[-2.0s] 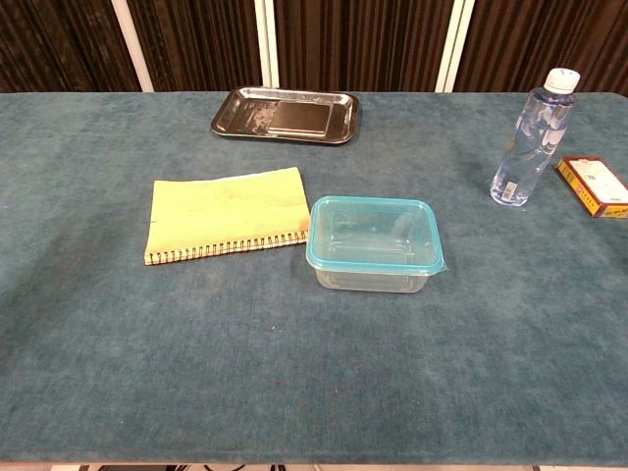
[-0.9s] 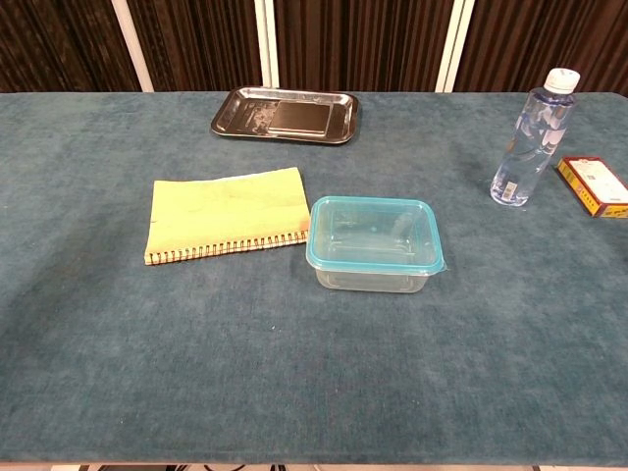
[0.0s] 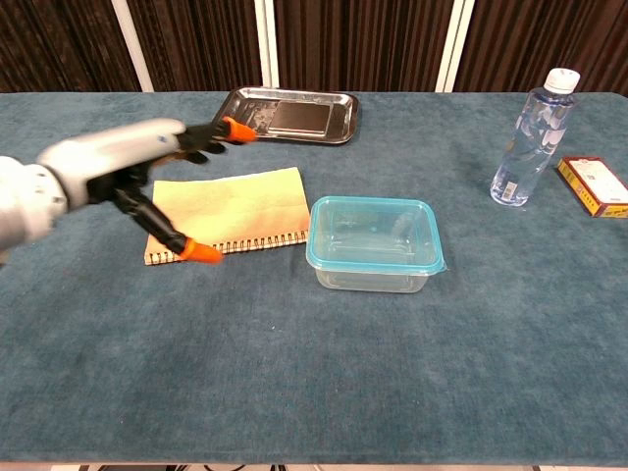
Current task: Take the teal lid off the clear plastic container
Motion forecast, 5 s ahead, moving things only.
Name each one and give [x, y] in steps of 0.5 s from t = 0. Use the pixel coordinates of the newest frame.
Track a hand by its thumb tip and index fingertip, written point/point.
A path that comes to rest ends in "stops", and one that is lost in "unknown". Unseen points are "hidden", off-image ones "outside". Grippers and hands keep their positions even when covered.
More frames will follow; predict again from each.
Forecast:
teal plastic lid: [375, 234] [375, 234] [375, 234] [382, 232] [396, 229] [417, 253] [426, 265] [439, 254] [444, 252] stops
clear plastic container: [374, 247] [374, 247] [374, 247] [380, 246] [395, 243] [413, 265] [422, 277] [435, 267] [440, 266] stops
left robot hand: [221, 258]/[255, 136] [292, 276]/[319, 171] [331, 287]/[352, 187] [352, 287]/[370, 190] [367, 277]/[386, 185] [380, 297]/[411, 204] [386, 308]/[422, 217] [398, 295]/[435, 207] [400, 292]/[441, 206] stops
right robot hand: outside outside outside outside outside outside [626, 265]/[605, 118] [568, 287]/[543, 142] [538, 292]/[526, 154] [525, 307]/[516, 171] [509, 317]/[499, 176]

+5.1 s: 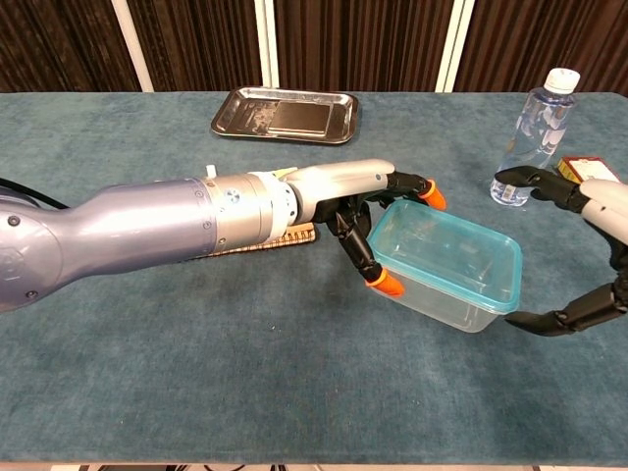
teal plastic lid: [446, 254] [454, 255] [453, 252] [450, 246] [448, 236] [442, 240] [439, 237] [438, 235] [440, 240] [426, 245] [441, 235]
clear plastic container: [443, 268] [450, 269] [449, 266] [447, 261] [446, 251] [439, 255] [436, 251] [435, 249] [437, 254] [423, 275] [435, 262]
left robot hand: [402, 292]/[444, 207] [410, 292]/[451, 206] [410, 290]/[449, 204] [408, 287]/[446, 201] [407, 278]/[444, 191] [399, 281]/[438, 196] [397, 277]/[435, 192] [394, 277]/[432, 191] [394, 283]/[432, 198] [380, 298]/[424, 216] [393, 288]/[431, 202]
right robot hand: [505, 318]/[496, 177] [500, 316]/[493, 178] [496, 312]/[492, 176] [498, 306]/[496, 171] [504, 309]/[502, 174] [504, 301]/[503, 165] [507, 296]/[508, 161] [510, 289]/[515, 155] [510, 288]/[517, 152] [502, 276]/[516, 144] [505, 274]/[516, 137]

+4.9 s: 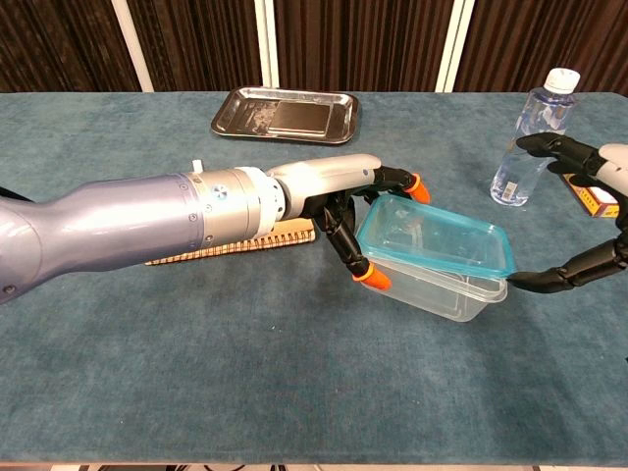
teal plastic lid: [436, 236] [464, 229] [467, 228] [464, 229] [462, 224] [468, 236] [477, 240] [483, 201] [525, 135] [585, 138] [620, 209]
clear plastic container: [431, 260] [452, 269] [456, 266] [450, 268] [443, 270] [430, 271] [430, 270] [419, 276] stops
left robot hand: [389, 287]/[428, 201] [410, 293]/[446, 207] [414, 289]/[450, 203] [407, 290]/[445, 203] [399, 292]/[441, 201] [390, 275]/[437, 172] [394, 255]/[439, 149] [377, 217]/[418, 108] [339, 161]/[378, 45] [245, 135]/[283, 12] [115, 162]/[154, 33]
right robot hand: [507, 279]/[517, 143] [496, 255]/[510, 112] [495, 260]/[491, 150] [495, 259]/[489, 189] [503, 243]/[500, 215] [510, 226]/[505, 209] [511, 224]/[508, 207] [507, 174]/[504, 165] [549, 105]/[545, 97] [606, 77]/[601, 65] outside

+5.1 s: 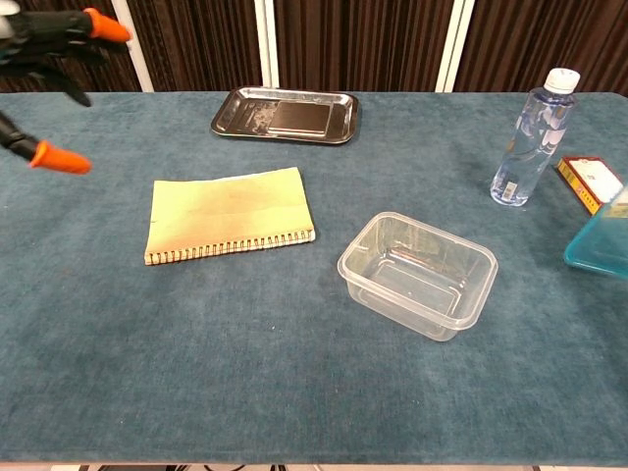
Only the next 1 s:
teal plastic lid: [626, 224] [567, 243] [567, 245]
left robot hand: [89, 167]/[129, 37] [0, 182]/[29, 47] outside

